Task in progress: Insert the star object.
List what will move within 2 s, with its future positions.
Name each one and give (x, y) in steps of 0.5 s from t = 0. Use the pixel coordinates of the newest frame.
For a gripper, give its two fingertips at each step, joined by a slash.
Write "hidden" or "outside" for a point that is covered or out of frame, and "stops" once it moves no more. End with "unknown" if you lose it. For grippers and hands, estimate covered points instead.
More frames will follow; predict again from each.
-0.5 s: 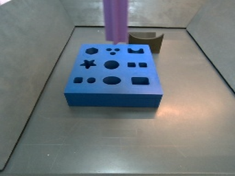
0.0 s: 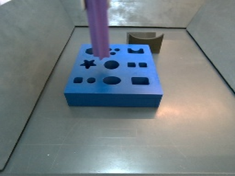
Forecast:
purple star peg: (99, 26) (88, 32) (82, 35) (82, 43) (82, 49)
robot gripper: (86, 10)/(108, 9) (76, 23)/(97, 21) (70, 25)/(91, 23) (71, 34)/(91, 32) (71, 39)/(91, 37)

